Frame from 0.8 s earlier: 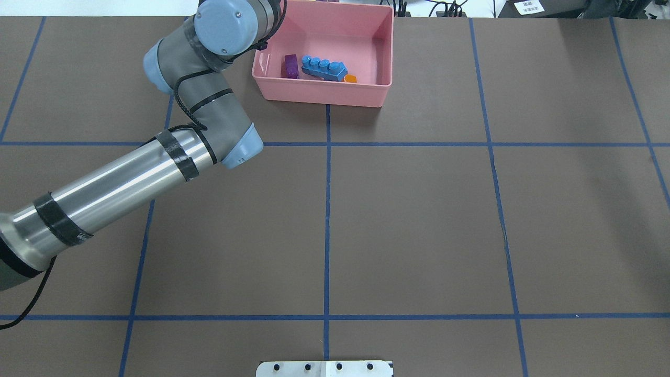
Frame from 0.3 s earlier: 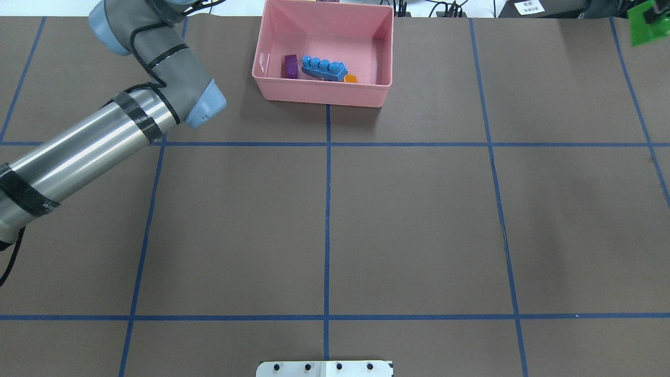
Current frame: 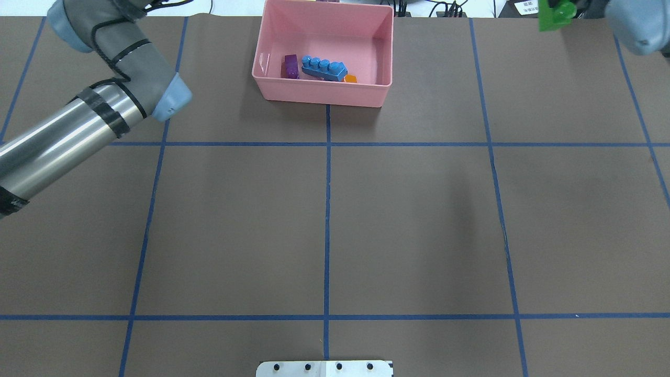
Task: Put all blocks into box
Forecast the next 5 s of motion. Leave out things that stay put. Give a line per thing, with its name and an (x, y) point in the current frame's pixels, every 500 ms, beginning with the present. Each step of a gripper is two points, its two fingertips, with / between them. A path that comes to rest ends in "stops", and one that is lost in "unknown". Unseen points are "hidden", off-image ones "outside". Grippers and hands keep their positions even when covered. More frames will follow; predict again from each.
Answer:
green block: (556, 13) hidden hidden (331, 19) (308, 54) (298, 70) stops
robot's left gripper: outside (93, 1)/outside (14, 6)/(61, 10) outside/(25, 28) outside outside outside outside outside outside outside
robot's right gripper: (545, 2)/(562, 1) outside outside (321, 13)/(335, 14) (294, 22)/(332, 25) (314, 15)/(357, 9) outside (529, 20)/(572, 12) (619, 65)/(660, 59) (661, 99)/outside outside

